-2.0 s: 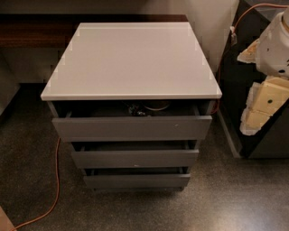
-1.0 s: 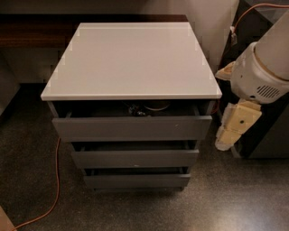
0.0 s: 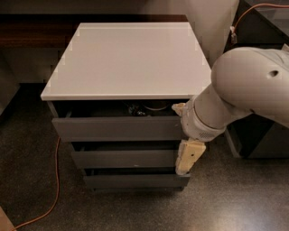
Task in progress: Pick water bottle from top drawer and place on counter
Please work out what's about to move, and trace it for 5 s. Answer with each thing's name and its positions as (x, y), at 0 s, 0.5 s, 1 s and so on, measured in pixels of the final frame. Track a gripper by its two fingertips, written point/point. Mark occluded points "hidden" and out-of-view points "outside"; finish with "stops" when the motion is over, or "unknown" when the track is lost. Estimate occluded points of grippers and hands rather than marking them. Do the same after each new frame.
clear plastic water bottle: (135, 110) (135, 110) (135, 110) (135, 110) (135, 110) (135, 110) (135, 110) (135, 110) (135, 110) (135, 112) (132, 115)
robot gripper: (181, 173)/(173, 107) (178, 173)/(168, 109) (175, 174)/(163, 112) (174, 177)/(161, 119) (173, 176)/(158, 121) (170, 168)/(157, 117) (168, 161)/(156, 113) (164, 152)/(154, 111) (160, 143)/(154, 113) (157, 137)/(155, 119) (157, 139)/(156, 125)

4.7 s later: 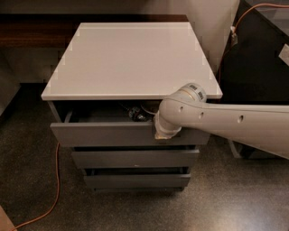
grey drawer: (132, 123) (132, 125) (132, 127) (132, 129) (131, 132) (131, 135) (131, 138) stops
clear plastic water bottle: (135, 114) (131, 116) (128, 119) (126, 122) (128, 125) (126, 130) (124, 134) (127, 134) stops
white paper bowl: (156, 103) (156, 105) (156, 107) (156, 110) (156, 114) (156, 117) (156, 120) stops
yellow sponge: hidden hidden hidden hidden (134, 98) (133, 101) (133, 104) stops
robot gripper: (157, 136)/(155, 123) (157, 140)/(156, 126) (158, 142)/(156, 128) (158, 146)/(156, 132) (158, 151)/(157, 137) (158, 156)/(156, 141) (158, 162)/(156, 146) (158, 170)/(155, 144) (161, 193)/(151, 137) (157, 188)/(147, 130) (153, 175)/(144, 120)

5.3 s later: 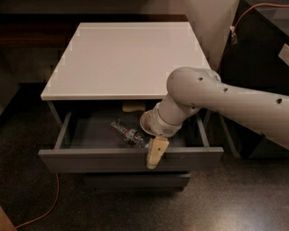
robot gripper: (151, 167)/(144, 114) (137, 158)/(142, 108) (131, 156)/(141, 107) (125, 157)/(139, 107) (111, 161)/(135, 110) (102, 164)/(134, 114) (96, 158)/(139, 116) (97, 154)/(141, 116) (99, 150)/(143, 115) (101, 146)/(145, 114) (104, 143)/(146, 113)

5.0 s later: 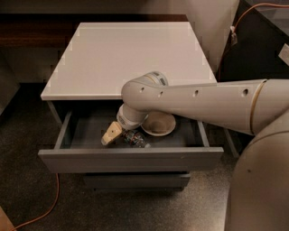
clear plastic water bottle: (129, 134) (129, 134) (129, 134) (129, 135) (128, 135) (127, 133) (123, 129) (117, 123) (109, 120) (101, 118) (91, 113)
white paper bowl: (158, 122) (158, 122) (158, 122) (155, 123) (145, 125) (142, 124) (149, 119) stops
robot gripper: (104, 143)/(146, 113) (106, 143)/(147, 115) (108, 143)/(147, 116) (111, 143)/(145, 119) (116, 142)/(137, 125) (119, 139)/(131, 127) (116, 134)/(127, 122) (109, 129)/(120, 117) (101, 127)/(112, 114) (93, 127)/(103, 112) (83, 124)/(93, 107)

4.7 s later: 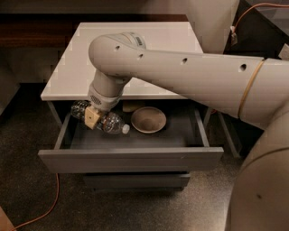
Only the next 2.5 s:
clear plastic water bottle: (98, 118) (88, 111) (83, 99) (93, 83) (105, 75) (118, 72)
robot gripper: (90, 127)/(100, 111) (79, 122)/(89, 105) (74, 111)/(84, 93) (84, 94)/(94, 77) (96, 86)/(106, 69) (109, 82)/(119, 66)

